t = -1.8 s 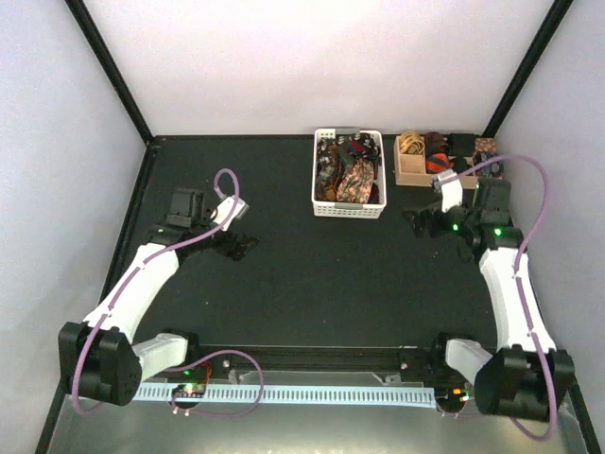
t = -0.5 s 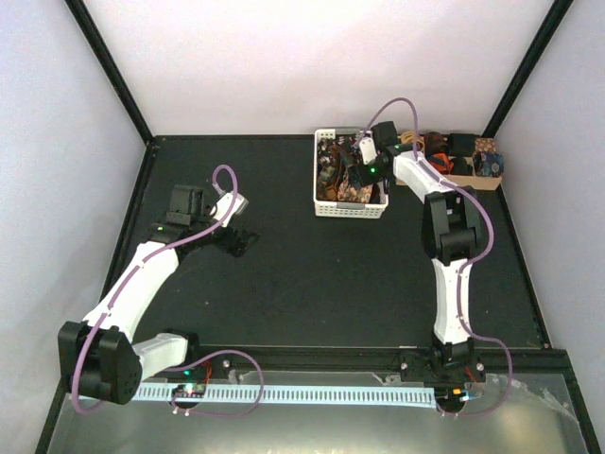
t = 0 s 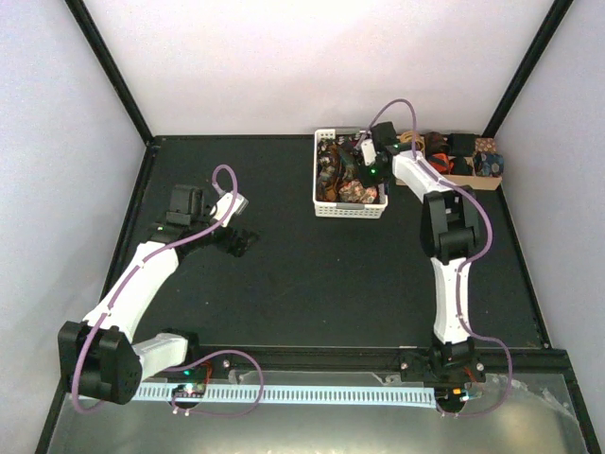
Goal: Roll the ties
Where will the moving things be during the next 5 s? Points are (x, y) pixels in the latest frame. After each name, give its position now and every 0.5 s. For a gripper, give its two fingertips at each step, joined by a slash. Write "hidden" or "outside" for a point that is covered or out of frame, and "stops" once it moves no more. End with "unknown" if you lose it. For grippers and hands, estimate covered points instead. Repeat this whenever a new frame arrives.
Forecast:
orange floral patterned tie: (357, 188) (366, 169) (364, 112) (350, 143) (334, 236) (331, 258) (331, 258) (331, 258) (331, 258) (332, 257) (335, 252)
white plastic basket of ties: (350, 173) (350, 173) (350, 173) (350, 173) (350, 173) (350, 173) (326, 169) (311, 164) (299, 156) (288, 146) (287, 146)
robot's left gripper: (234, 219)/(258, 237) (234, 219)/(258, 237) (232, 218)/(258, 236) (231, 217)/(257, 235) (231, 205)/(257, 226) (233, 205)/(258, 226) (235, 206)/(260, 227) (273, 208)/(291, 232) (302, 189)/(321, 205) (275, 184)/(294, 201) (263, 203)/(280, 223)
robot's right gripper: (363, 180)/(367, 179) (373, 156)/(374, 156) (380, 100)/(381, 100) (369, 124)/(370, 123) (370, 208)/(389, 189) (372, 211)/(394, 204) (345, 204)/(362, 201) (319, 188)/(332, 181) (364, 227)/(382, 210) (368, 241)/(381, 224) (361, 245)/(363, 243)

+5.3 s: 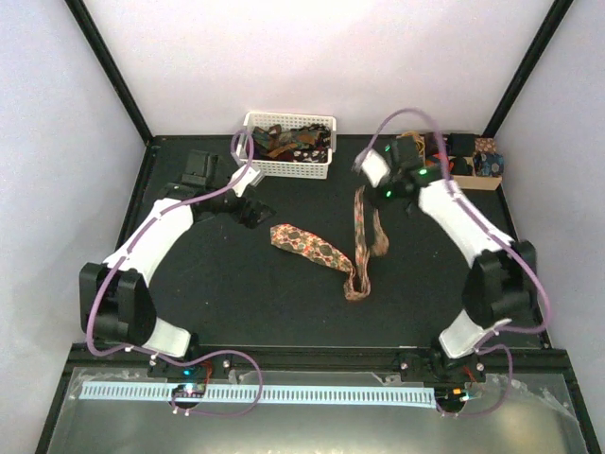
orange floral patterned tie: (337, 249) (386, 135) (470, 124) (390, 184) (317, 278) (317, 278) (317, 278) (314, 279) (332, 267) (356, 250) (359, 253)
robot's left gripper: (256, 194)/(275, 214) (247, 168)/(269, 193) (235, 168)/(260, 193) (207, 163)/(239, 182) (226, 189)/(248, 211) (287, 218)/(299, 241) (318, 228)/(329, 249) (312, 236)/(318, 246) (285, 221)/(289, 226) (256, 234)/(260, 243) (260, 190)/(278, 207)
robot's right gripper: (367, 190)/(367, 190) (449, 63)/(449, 63) outside (297, 152)/(299, 117) (359, 227)/(370, 197) (364, 247)/(373, 231) (367, 242)/(378, 233) (367, 247)/(373, 242) (385, 234)/(385, 234) (449, 231)/(449, 231) (453, 236)/(453, 236)

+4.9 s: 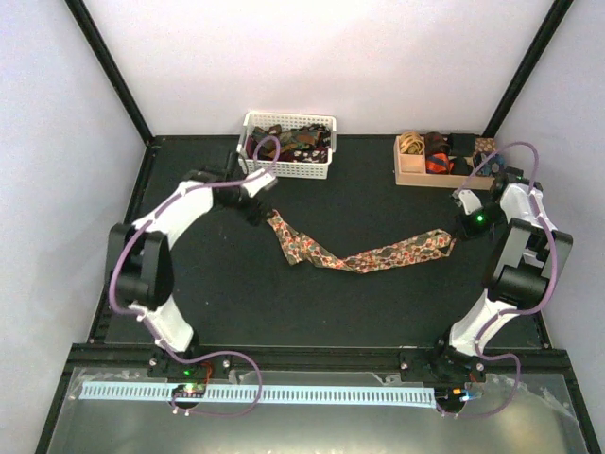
orange floral patterned tie: (359, 253) (359, 253) (363, 249) (369, 250) (369, 248) (371, 240) (370, 234) (370, 233) (374, 233) (379, 242) (381, 246)
robot's left gripper: (258, 197)/(274, 217) (265, 208)/(285, 222) (261, 220)/(267, 224) (244, 240)/(245, 251) (248, 211)/(264, 227) (252, 230)/(257, 235) (234, 204)/(237, 207) (233, 230)/(233, 230) (240, 225)/(251, 245) (240, 245)/(241, 249) (234, 243)/(235, 244)
robot's right gripper: (453, 236)/(453, 236) (453, 236)/(453, 236) (465, 236)/(465, 236) (475, 239)/(475, 239) (475, 239)/(475, 239) (476, 237)/(476, 237) (479, 228)/(479, 228) (476, 231)/(476, 231) (480, 227)/(480, 227) (486, 232)/(486, 232) (487, 234)/(487, 234)

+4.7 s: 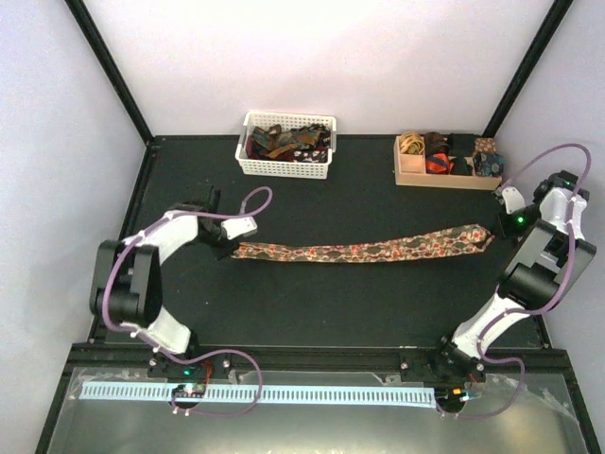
orange floral patterned tie: (380, 249) (381, 244) (385, 242) (409, 250) (412, 259) stops
robot's left gripper: (236, 246)/(237, 248) (234, 239)/(235, 240) (240, 240)/(241, 241) (269, 254)/(270, 256) (276, 256)/(280, 273) (254, 219)/(270, 249) (273, 244)/(280, 273) (278, 257)/(281, 278) (274, 252)/(278, 275) (265, 252)/(271, 272) (267, 256)/(270, 271)
robot's right gripper: (492, 232)/(492, 232) (488, 231)/(488, 231) (495, 234)/(495, 234) (533, 241)/(533, 241) (533, 239)/(556, 232) (480, 213)/(513, 196) (410, 184)/(428, 171) (375, 207)/(389, 208) (341, 225)/(349, 226) (297, 252)/(298, 252) (295, 269)/(296, 269)

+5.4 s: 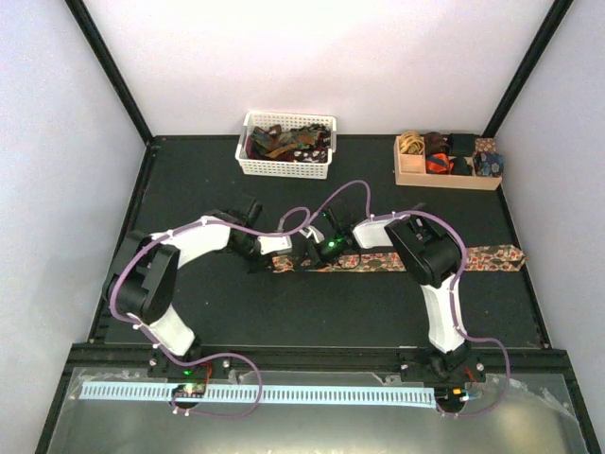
robot's left gripper: (272, 260)/(274, 270) (294, 251)/(296, 261) (295, 253)/(296, 262) (297, 255)/(299, 265) (298, 254)/(300, 264) (299, 253)/(301, 263) (293, 246)/(299, 272) (299, 256)/(303, 276) (298, 259)/(301, 270) stops
robot's right gripper: (295, 269)/(296, 269) (295, 269)/(295, 269) (303, 265)/(308, 265) (300, 252)/(305, 254) (297, 254)/(303, 257) (301, 259)/(301, 259) (308, 260)/(308, 260) (310, 258)/(310, 258) (308, 258)/(313, 260) (307, 258)/(313, 263) (306, 257)/(306, 258)

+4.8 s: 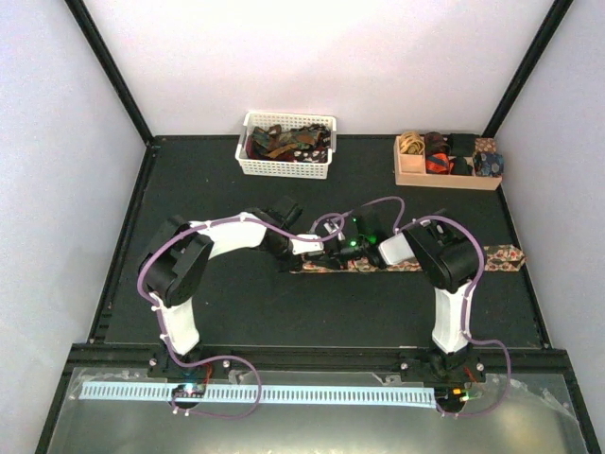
robot's right gripper: (305, 257)/(308, 261) (310, 263)/(310, 263) (312, 266)/(313, 266) (312, 261)/(312, 261) (313, 264)/(313, 264) (313, 264)/(313, 264) (313, 264)/(313, 265) (312, 265)/(313, 265) (317, 264)/(319, 265) (311, 258)/(314, 261) (308, 261)/(310, 264)

